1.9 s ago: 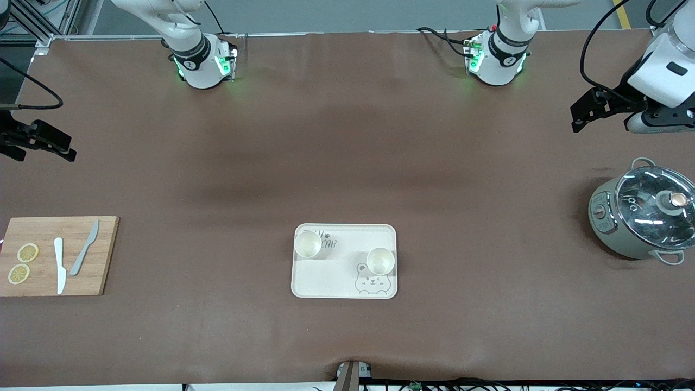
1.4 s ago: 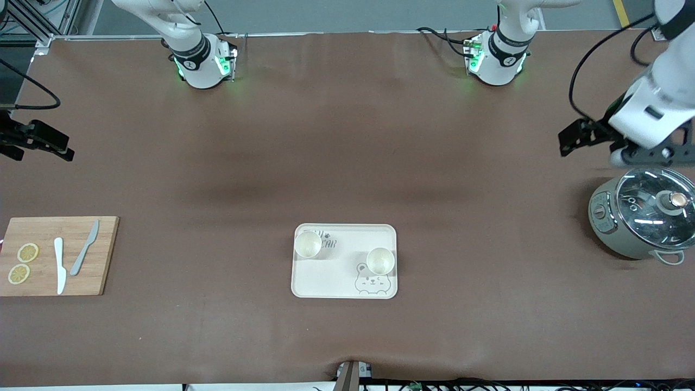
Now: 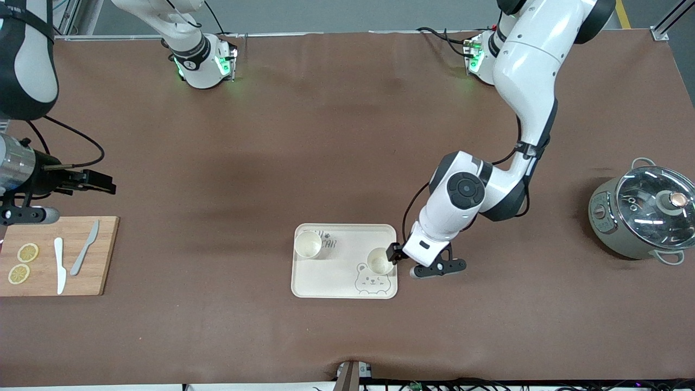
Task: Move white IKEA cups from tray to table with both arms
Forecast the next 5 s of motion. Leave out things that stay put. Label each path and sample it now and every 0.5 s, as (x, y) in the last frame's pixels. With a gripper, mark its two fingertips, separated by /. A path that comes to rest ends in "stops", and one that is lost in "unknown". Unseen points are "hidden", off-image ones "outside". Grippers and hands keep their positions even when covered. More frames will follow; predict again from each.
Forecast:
white cup: (308, 244) (308, 244) (308, 244) (308, 244) (308, 244) (308, 244) (308, 244) (308, 244) (309, 248) (281, 244) (225, 231)
white cup: (380, 261) (380, 261) (379, 260) (398, 257) (434, 251) (479, 233) (503, 221) stops
robot's left gripper: (393, 262)/(420, 258) (381, 256)/(398, 253) (386, 254)/(387, 254) (395, 261)/(396, 261) (442, 251)/(443, 251) (493, 232)/(494, 232) (523, 221)/(524, 221) (510, 222)/(512, 222) (511, 230)/(531, 230) (533, 221)/(567, 221) (538, 220)/(574, 220)
robot's right gripper: (73, 191)/(113, 189) (84, 194)/(122, 194) (109, 212)/(144, 214) (175, 229)/(203, 238) (225, 228)/(250, 244) (267, 224)/(289, 244) (285, 224)/(305, 243) (296, 232)/(306, 242) (302, 238)/(302, 238) (292, 236)/(293, 237) (208, 226)/(208, 226)

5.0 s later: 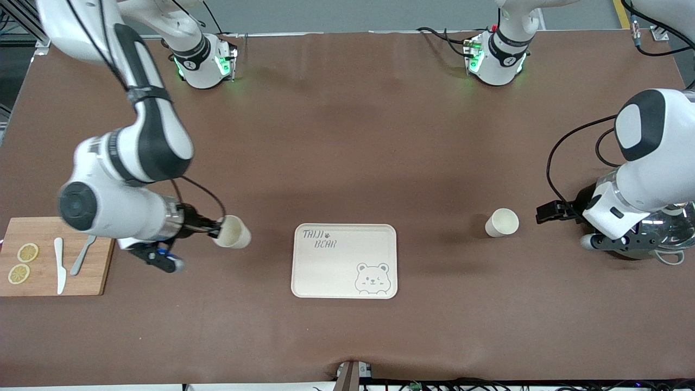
white cup: (232, 232) (154, 221) (148, 205) stops
robot's left gripper: (539, 220)/(575, 220) (544, 212)/(581, 212) (578, 201)/(618, 198) (606, 188)/(650, 184) (615, 183)/(660, 178) (618, 173)/(662, 168) (621, 150)/(667, 144) (609, 129)/(654, 125) (591, 135)/(636, 133) (590, 141)/(635, 139) (582, 142)/(627, 141)
robot's right gripper: (217, 226)/(218, 226) (137, 217)/(137, 217) (132, 203)/(132, 203) (136, 203)/(137, 203) (133, 203)/(143, 204) (99, 217)/(128, 216) (77, 241)/(116, 235) (31, 198)/(74, 192) (42, 146)/(84, 140) (35, 141)/(79, 134) (32, 140)/(76, 137)

